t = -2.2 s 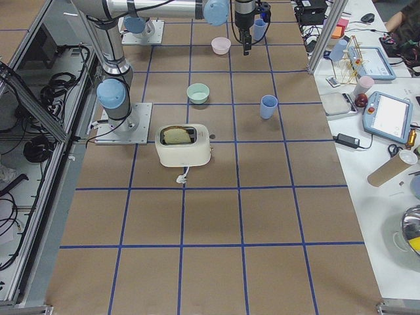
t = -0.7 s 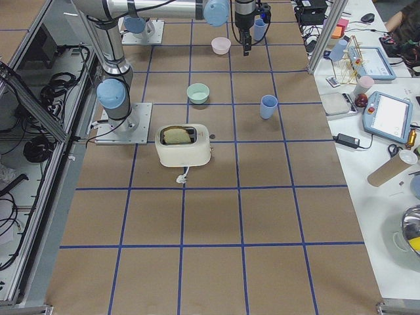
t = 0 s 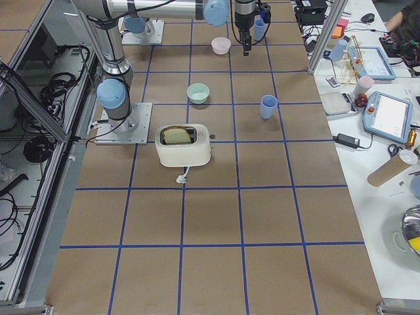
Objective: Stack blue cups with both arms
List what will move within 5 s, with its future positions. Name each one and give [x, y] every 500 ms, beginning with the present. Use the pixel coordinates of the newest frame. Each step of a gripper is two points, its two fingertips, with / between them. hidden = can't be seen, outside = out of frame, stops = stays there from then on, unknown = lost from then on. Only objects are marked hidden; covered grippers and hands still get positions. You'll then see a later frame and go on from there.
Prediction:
blue cup: [259, 30] [259, 30] [258, 31] [255, 34] [252, 37] [249, 40] [248, 49] [247, 57] hidden hidden hidden
right gripper: [246, 56]/[246, 51] [246, 56]/[246, 52] [246, 57]/[246, 53] [246, 58]/[246, 53] [246, 58]/[246, 53] [246, 58]/[246, 54] [246, 59]/[246, 55] [246, 61]/[246, 56] [251, 69]/[251, 64] [261, 84]/[261, 79] [271, 99]/[270, 94]

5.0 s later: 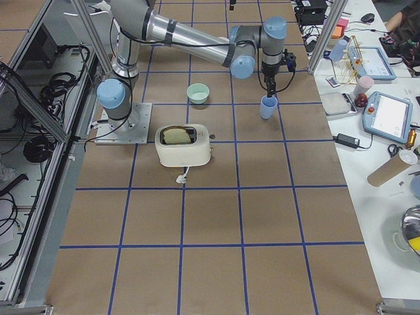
blue cup: [268, 107] [268, 107] [267, 107] [267, 103] [266, 84] [263, 66] [254, 51] [249, 43] [248, 48] [248, 51] [248, 54]
right gripper: [270, 98]/[270, 93] [274, 110]/[272, 103] [272, 112]/[271, 106] [270, 108]/[270, 103] [270, 88]/[269, 84] [266, 69]/[266, 65] [256, 53]/[256, 49] [249, 43]/[249, 40] [248, 47]/[249, 43] [251, 49]/[251, 46] [253, 52]/[252, 48]

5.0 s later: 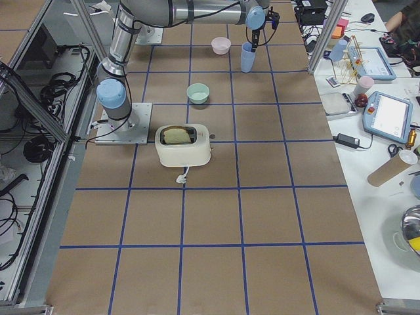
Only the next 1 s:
right gripper: [253, 52]/[253, 48] [247, 53]/[247, 49] [241, 53]/[242, 49]

